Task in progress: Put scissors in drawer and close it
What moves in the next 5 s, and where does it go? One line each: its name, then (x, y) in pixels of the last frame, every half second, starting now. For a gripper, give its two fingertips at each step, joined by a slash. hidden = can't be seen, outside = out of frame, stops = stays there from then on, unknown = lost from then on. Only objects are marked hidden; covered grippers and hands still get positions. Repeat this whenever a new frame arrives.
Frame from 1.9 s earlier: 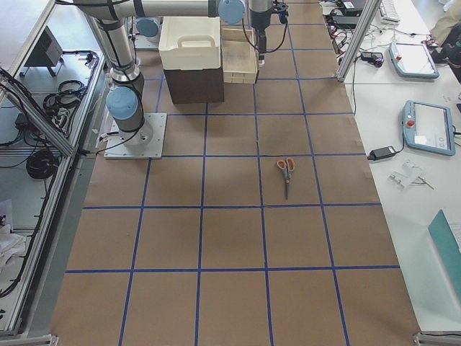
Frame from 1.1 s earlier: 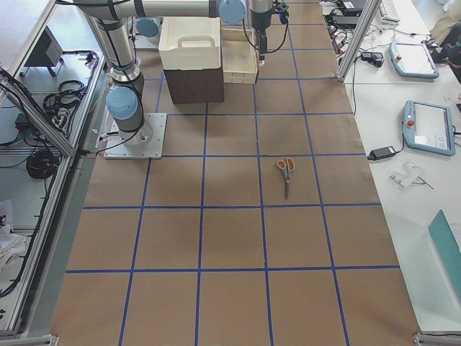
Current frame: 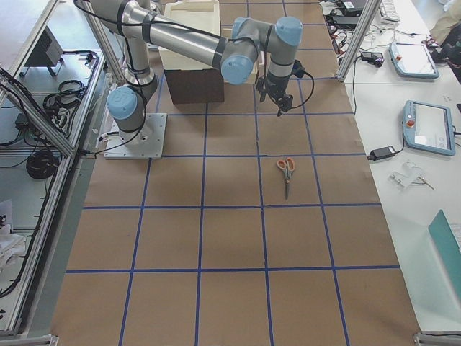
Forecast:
orange-handled scissors: (286, 174) (286, 174) (286, 174) (286, 174) (286, 174) (286, 174) (286, 174) (286, 174) (289, 171) (288, 157) (276, 110)
robot's right gripper: (263, 101)/(279, 114) (269, 149)/(290, 157) (277, 172)/(298, 172) (276, 175)/(296, 174) (277, 175)/(295, 174) (277, 177)/(295, 175) (279, 177)/(293, 176) (283, 177)/(290, 177) (285, 174)/(293, 174) (281, 151)/(289, 150) (268, 102)/(276, 101)

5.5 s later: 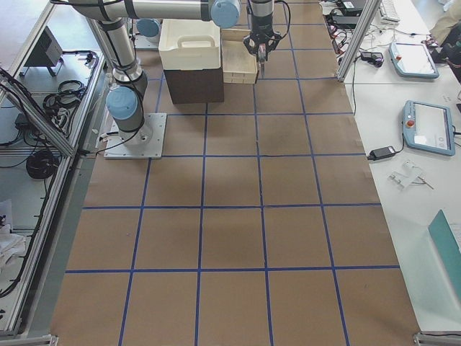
orange-handled scissors: (261, 52) (254, 40) (248, 34) (246, 39) (244, 44) (242, 50) (241, 55) stops
robot's left gripper: outside outside outside outside outside outside outside outside outside outside (262, 0)/(265, 10)
robot's right gripper: (259, 63)/(267, 62) (249, 45)/(256, 44) (244, 41)/(250, 40) (241, 47)/(247, 47) (240, 51)/(246, 51) (239, 51)/(246, 51) (237, 46)/(254, 45) (243, 40)/(263, 39) (243, 41)/(263, 44) (243, 44)/(258, 54) (246, 43)/(252, 56)

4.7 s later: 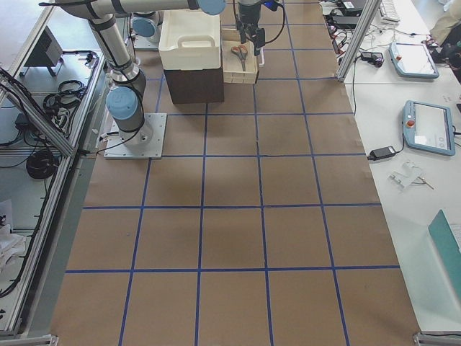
robot's left gripper: outside (264, 6)/(267, 16) (270, 25)/(274, 35) (269, 39)/(274, 49) (265, 44)/(270, 54) (261, 43)/(266, 54) (258, 41)/(264, 52) (255, 39)/(261, 50) (254, 38)/(259, 49) (256, 40)/(261, 51) (252, 39)/(257, 50)

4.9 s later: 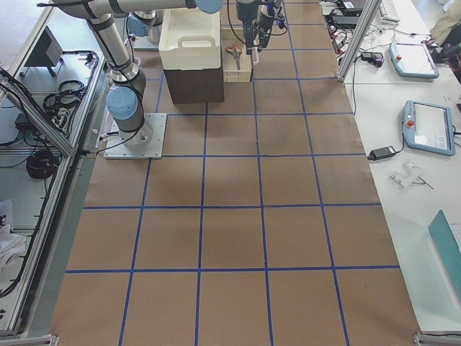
orange-handled scissors: (235, 55) (230, 54) (224, 54) hidden hidden hidden hidden hidden hidden hidden hidden
wooden drawer with white handle: (234, 55) (229, 54) (224, 54) (219, 54) (214, 54) (211, 54) (209, 54) stops
robot's left gripper: (253, 39)/(258, 50) (248, 37)/(253, 49) (244, 38)/(248, 51) (240, 38)/(244, 51) (235, 37)/(239, 50) (231, 37)/(234, 50) (229, 36)/(232, 49) (227, 36)/(230, 50) (235, 33)/(238, 46) (251, 23)/(253, 34) outside/(264, 7)

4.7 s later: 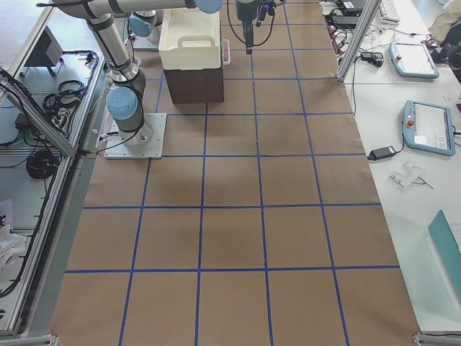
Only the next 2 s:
robot's left gripper: (255, 17)/(257, 27) outside outside outside outside

